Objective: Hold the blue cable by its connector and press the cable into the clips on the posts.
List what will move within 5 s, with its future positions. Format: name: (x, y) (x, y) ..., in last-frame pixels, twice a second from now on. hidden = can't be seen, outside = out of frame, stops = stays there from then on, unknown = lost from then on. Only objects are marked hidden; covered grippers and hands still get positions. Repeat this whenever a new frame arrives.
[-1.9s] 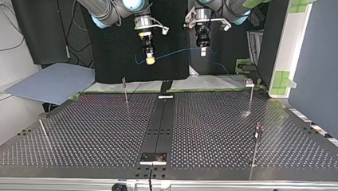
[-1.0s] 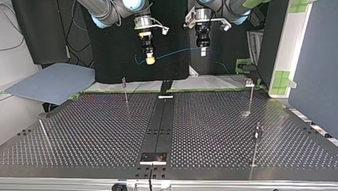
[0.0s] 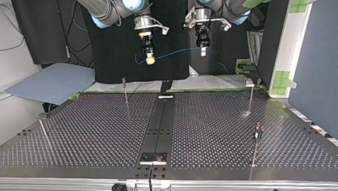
robot's right gripper: (151, 60) (151, 60) (151, 60) (151, 60) (151, 60) (151, 60) (151, 60) (151, 60) (151, 61) (152, 60) (153, 54)

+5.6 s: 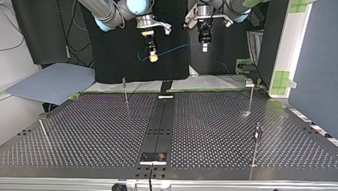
blue cable: (196, 45) (196, 53) (196, 69) (203, 84) (220, 98) (232, 98) (236, 106) (238, 112) (239, 117) (242, 123) (243, 129)
robot's left gripper: (205, 51) (210, 62) (212, 75) (226, 91) (249, 108) (270, 108) (270, 111) (277, 119) (274, 131) (286, 137) (286, 143)
robot's right gripper: (154, 57) (157, 67) (155, 81) (155, 95) (165, 103) (174, 110) (178, 124) (181, 125) (183, 127) (182, 129) (174, 133)

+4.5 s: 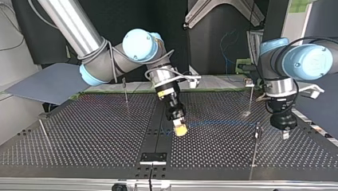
blue cable: (242, 123) (243, 129) (245, 134) (245, 134) (245, 134) (246, 133) (246, 131) stops
robot's left gripper: (286, 137) (286, 143) (287, 154) (287, 155) (291, 148) (280, 134) (269, 115) (272, 108) (267, 114) (263, 117) (265, 117)
robot's right gripper: (182, 129) (174, 133) (170, 140) (168, 145) (169, 144) stops

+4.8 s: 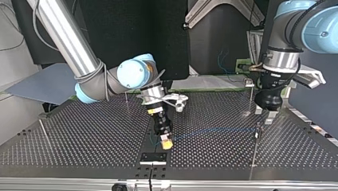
blue cable: (246, 130) (246, 130) (246, 130) (246, 130) (246, 130) (246, 130) (246, 129) (244, 126) (241, 121) (239, 117) (237, 113)
robot's left gripper: (264, 118) (264, 117) (255, 121) (236, 128) (236, 138) (243, 139) (243, 137) (235, 131) (213, 112) (194, 98) (193, 91)
robot's right gripper: (169, 142) (169, 141) (169, 141) (168, 141) (167, 141) (167, 141) (168, 140) (166, 132) (160, 122) (155, 114) (150, 100)

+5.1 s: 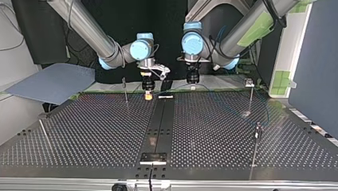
blue cable: (236, 112) (232, 108) (229, 107) (226, 105) (224, 103) (222, 101) (220, 98) (219, 97) (218, 100) stops
robot's left gripper: (193, 89) (195, 81) (186, 79) (177, 77) (164, 71) (160, 66) (157, 64) (152, 72) (148, 75) (145, 77) (140, 80)
robot's right gripper: (150, 96) (149, 75) (142, 65) (136, 57) (127, 53) (119, 57) (112, 63) (109, 67) (101, 71) (98, 75) (92, 79)

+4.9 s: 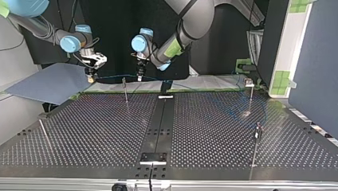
blue cable: (217, 100) (217, 100) (217, 101) (217, 103) (216, 102) (216, 106) (217, 111) (217, 114) (217, 116) (216, 111) (215, 105)
robot's left gripper: (140, 80) (138, 79) (139, 82) (139, 84) (136, 83) (137, 85) (144, 88) (142, 93) (144, 98) (142, 95) (140, 86)
robot's right gripper: (94, 78) (89, 80) (93, 79) (92, 81) (92, 82) (92, 82) (90, 84) (87, 88) stops

